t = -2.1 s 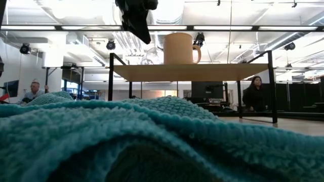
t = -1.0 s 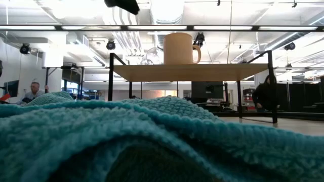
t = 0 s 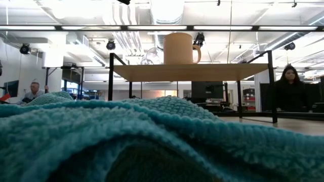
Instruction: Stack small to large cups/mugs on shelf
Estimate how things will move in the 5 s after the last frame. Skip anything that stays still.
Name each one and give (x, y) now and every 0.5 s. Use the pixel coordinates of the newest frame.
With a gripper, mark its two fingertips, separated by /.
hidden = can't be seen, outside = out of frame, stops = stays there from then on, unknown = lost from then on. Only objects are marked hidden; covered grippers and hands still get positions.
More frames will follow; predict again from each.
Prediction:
robot's left gripper: (129, 1)/outside (125, 5)/(126, 3) (125, 5)/(126, 2) (125, 5)/(126, 2) (127, 18)/(128, 16) (131, 27)/(133, 26) (131, 30)/(132, 29) (136, 39)/(138, 37) (140, 51)/(142, 50) (139, 53)/(141, 52) (137, 57)/(139, 56)
robot's right gripper: outside (181, 4)/(181, 3) outside (165, 2)/(165, 2) (153, 13)/(154, 13) (156, 18)/(157, 17) (152, 16)/(153, 14) (154, 25)/(155, 23) (155, 33)/(156, 30) (150, 35)/(151, 33) (152, 38)/(153, 35)

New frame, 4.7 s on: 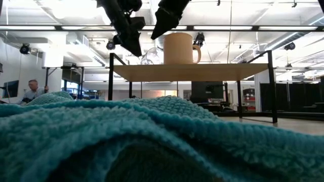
clear glass mug: (153, 58) (153, 58) (153, 58) (153, 58) (152, 58) (151, 58) (150, 58) (151, 58) (151, 56) (150, 47) (152, 36)
peach mug: (180, 49) (185, 49) (190, 49) (194, 49) stops
robot's left gripper: (139, 55)/(140, 54) (137, 56)/(139, 55) (142, 66)/(143, 65) (144, 63)/(145, 61) (143, 65)/(145, 64) (143, 66)/(145, 64) (141, 67)/(143, 65) (145, 64)/(146, 62) (146, 63)/(148, 61) (146, 62)/(147, 60) (145, 58)/(146, 56)
robot's right gripper: (152, 37)/(153, 35) (154, 43)/(155, 40) (155, 46)/(156, 42) (155, 47)/(156, 44) (154, 50)/(155, 47) (152, 50)/(153, 47) (151, 50)/(152, 47) (151, 50)/(152, 47) (151, 49)/(152, 47) (150, 39)/(150, 39) (154, 20)/(154, 20)

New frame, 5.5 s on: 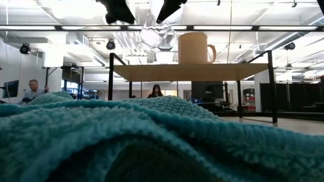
clear glass mug: (156, 32) (158, 27) (159, 22) (178, 28) (184, 32) (172, 31) (158, 33) (143, 34) (150, 39) (156, 43) (156, 43)
robot's left gripper: (134, 23)/(135, 21) outside (132, 7)/(132, 3) outside outside outside outside outside outside (126, 9)/(125, 5) (134, 35)/(134, 32)
robot's right gripper: (158, 23)/(158, 23) (155, 23)/(155, 23) (159, 24)/(159, 24) (175, 13)/(175, 13) (184, 36)/(184, 36) (170, 22)/(170, 22) (157, 23)/(157, 23) (146, 27)/(146, 27) (155, 36)/(155, 36) (158, 38)/(158, 38) (158, 38)/(158, 38)

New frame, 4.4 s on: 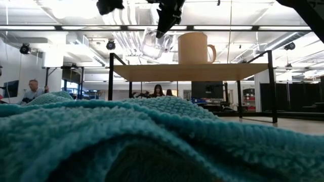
clear glass mug: (156, 43) (156, 43) (156, 44) (157, 45) (158, 46) (158, 49) stops
robot's left gripper: (122, 4)/outside (133, 32)/(133, 29) (137, 42)/(137, 40) (141, 51)/(141, 48) (143, 53)/(143, 51) (143, 60)/(143, 57) (144, 61)/(144, 58) (144, 61)/(144, 59) (138, 64)/(138, 62) (129, 33)/(129, 30) outside
robot's right gripper: (158, 38)/(158, 38) (158, 38)/(158, 38) (158, 38)/(158, 38) (158, 38)/(158, 38) (158, 40)/(158, 40) (155, 44)/(155, 44) (155, 45)/(155, 45) (154, 44)/(155, 45) (150, 36)/(151, 36) outside outside

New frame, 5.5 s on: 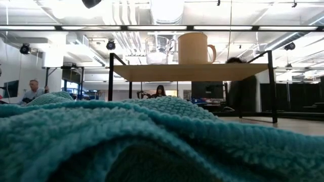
robot's right gripper: outside outside outside outside outside outside outside outside outside outside (309, 1)/(308, 1)

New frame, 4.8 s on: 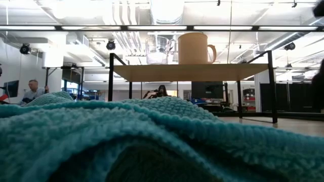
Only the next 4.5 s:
blue-grey cup: hidden (252, 7) (243, 19) (238, 30) (242, 39) (245, 45) (240, 47) (235, 47) stops
robot's right gripper: outside (257, 0)/(257, 1) (237, 17)/(237, 17) (239, 26)/(239, 26) (241, 34)/(241, 34) (244, 41)/(244, 41) (237, 42)/(237, 42) (234, 48)/(234, 48) (234, 45)/(233, 45) (222, 13)/(222, 15)

